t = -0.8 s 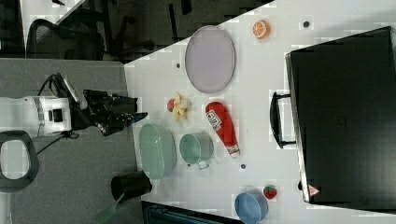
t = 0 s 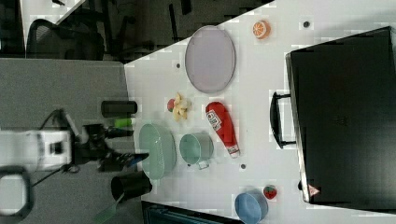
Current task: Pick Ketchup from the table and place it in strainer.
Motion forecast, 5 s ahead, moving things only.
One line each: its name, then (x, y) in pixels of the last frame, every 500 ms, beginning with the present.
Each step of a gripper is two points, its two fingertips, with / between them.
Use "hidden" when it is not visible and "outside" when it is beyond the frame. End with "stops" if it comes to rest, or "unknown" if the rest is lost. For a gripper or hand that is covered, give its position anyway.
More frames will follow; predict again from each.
red ketchup bottle: (223, 127) (223, 127) (223, 127) (223, 127) (207, 126) (190, 125) (173, 126) (151, 141) (134, 154) (144, 153) (153, 151)
robot gripper: (148, 155)/(133, 132) (186, 138)/(175, 127) (214, 126)/(206, 124) (228, 123)/(219, 122) (215, 123)/(205, 122) (201, 123)/(191, 122) (186, 124)/(176, 123) (163, 141)/(153, 140) (145, 155)/(134, 154) (148, 155)/(137, 153) (152, 156)/(139, 152)

